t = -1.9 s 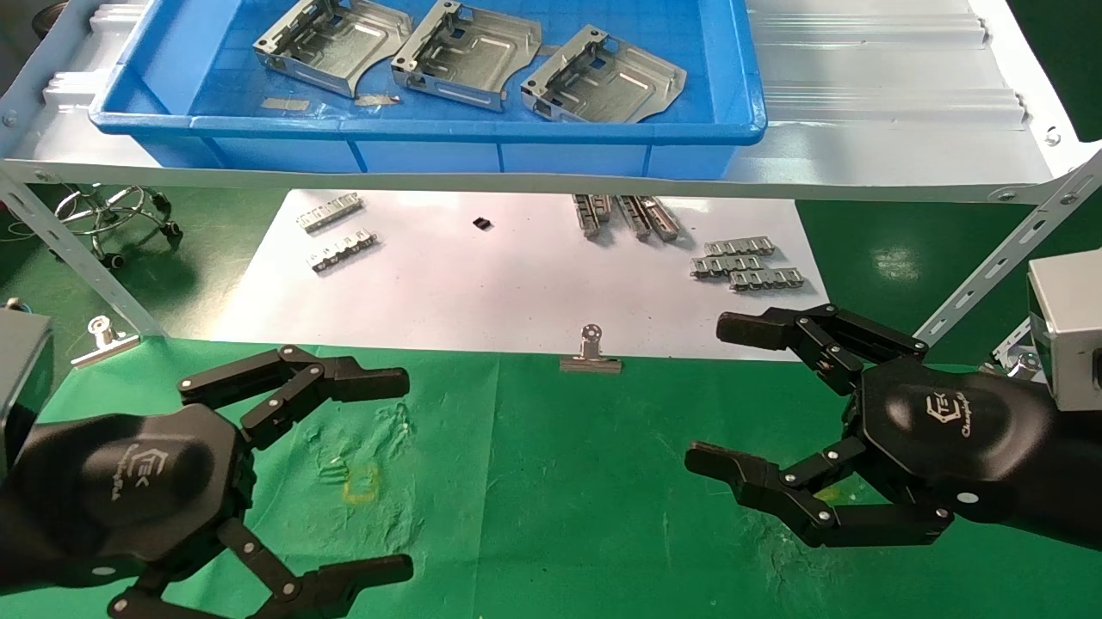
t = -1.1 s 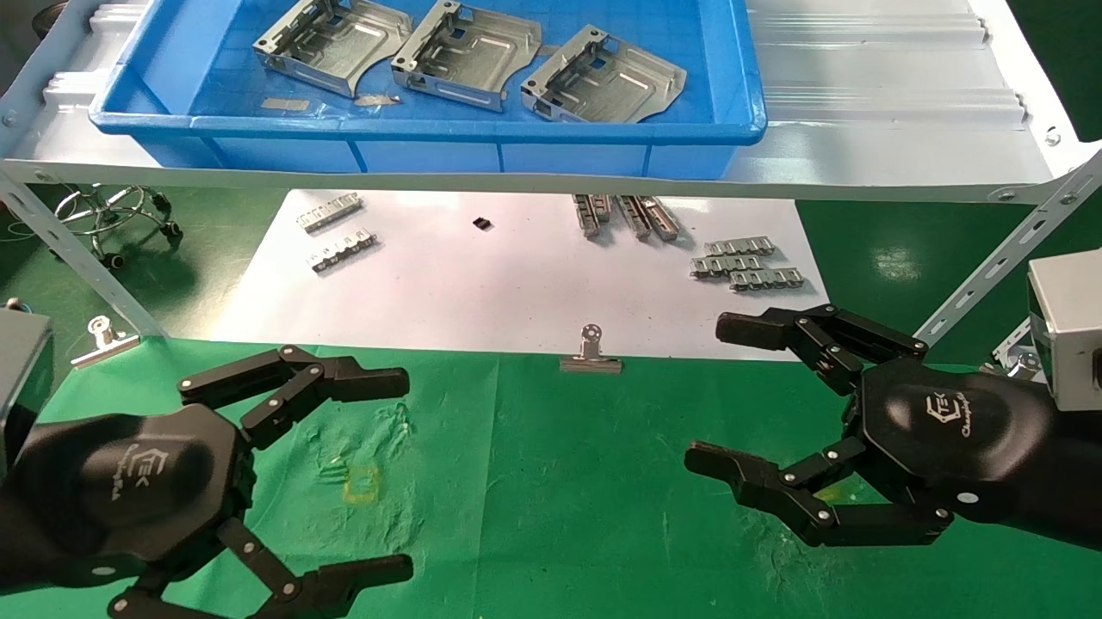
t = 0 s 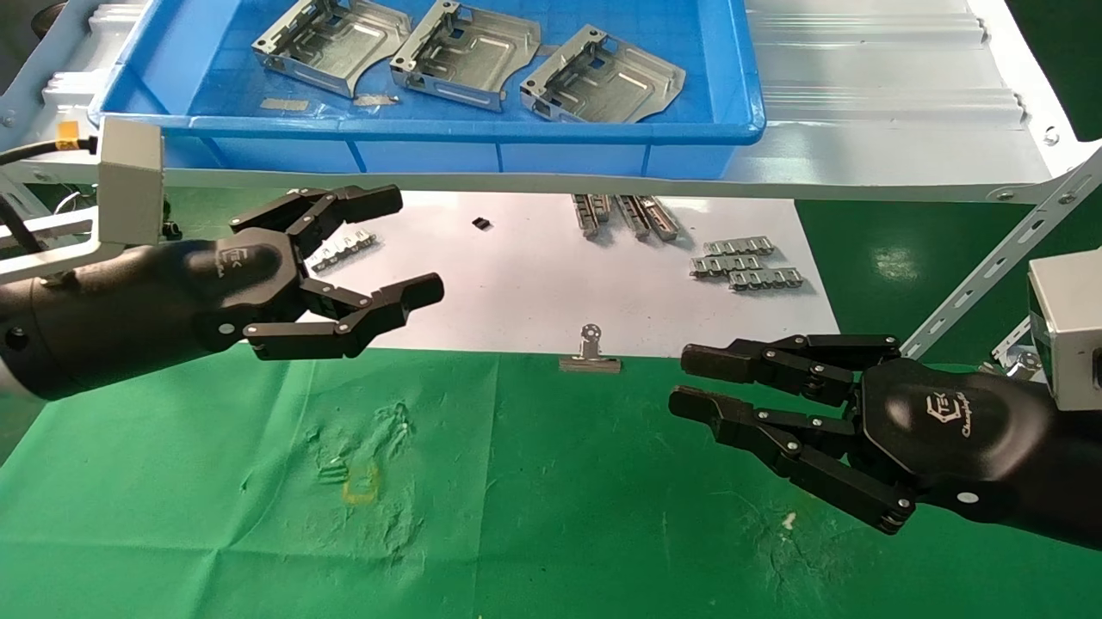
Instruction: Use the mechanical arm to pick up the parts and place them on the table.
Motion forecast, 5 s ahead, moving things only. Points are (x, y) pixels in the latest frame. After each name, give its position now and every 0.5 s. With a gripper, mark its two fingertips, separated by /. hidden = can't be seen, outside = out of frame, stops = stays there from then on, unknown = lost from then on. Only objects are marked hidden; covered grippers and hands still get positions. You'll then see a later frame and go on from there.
stamped metal bracket: (467, 53) (467, 53) (467, 53) (467, 53) (467, 53) (467, 53) (467, 53) (467, 55) (466, 55) (459, 36) (447, 5)
robot's left gripper: (442, 268)/(405, 189) (409, 123)/(358, 57) (392, 24)/outside outside outside (431, 14)/outside (441, 14)/outside (451, 20)/outside (445, 16)/(427, 6) outside outside
robot's right gripper: (679, 397)/(690, 340) (678, 374)/(681, 359) stops

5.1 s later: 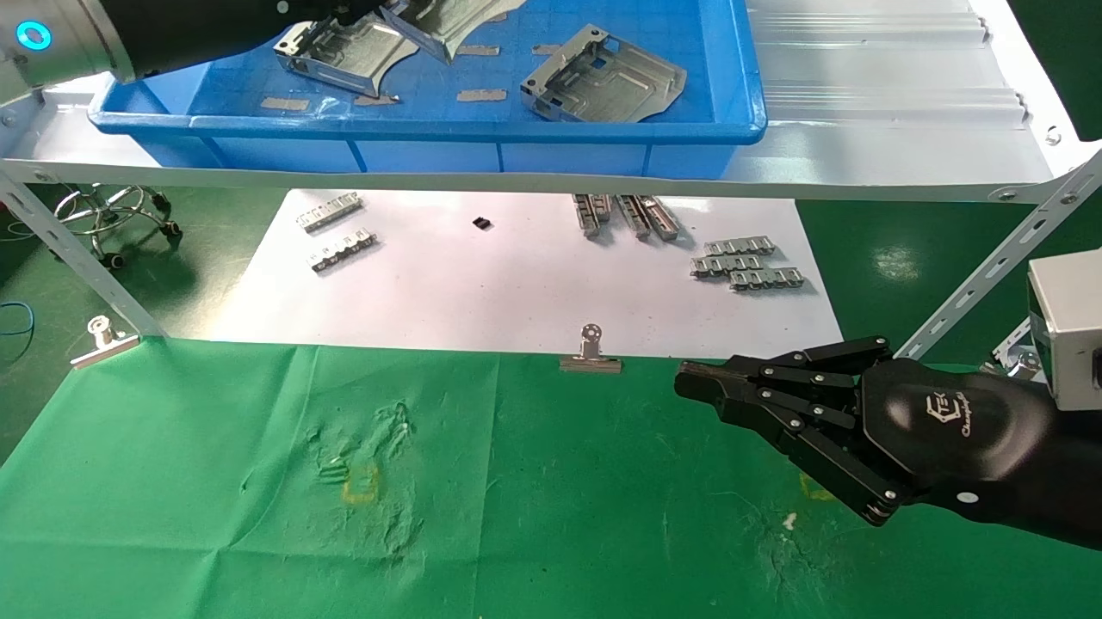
stamped metal bracket: (443, 2) (425, 95) (379, 289) (356, 472) (354, 511) stops
robot's left gripper: outside (410, 22)/(403, 8) (383, 235)/(381, 221) (377, 419)/(378, 406) (373, 461)/(375, 449) (371, 456)/(374, 441) (378, 438)/(380, 397) (394, 438)/(389, 363) (409, 443)/(398, 348) (415, 457)/(401, 349) (410, 510)/(402, 373)
robot's right gripper: (679, 370)/(680, 363) (679, 370)/(680, 363) (679, 370)/(680, 363) (679, 370)/(680, 363) (679, 370)/(680, 363) (679, 370)/(680, 363) (679, 370)/(680, 363) (679, 373)/(681, 361) (679, 396)/(689, 341) (690, 427)/(707, 321) (698, 442)/(718, 314)

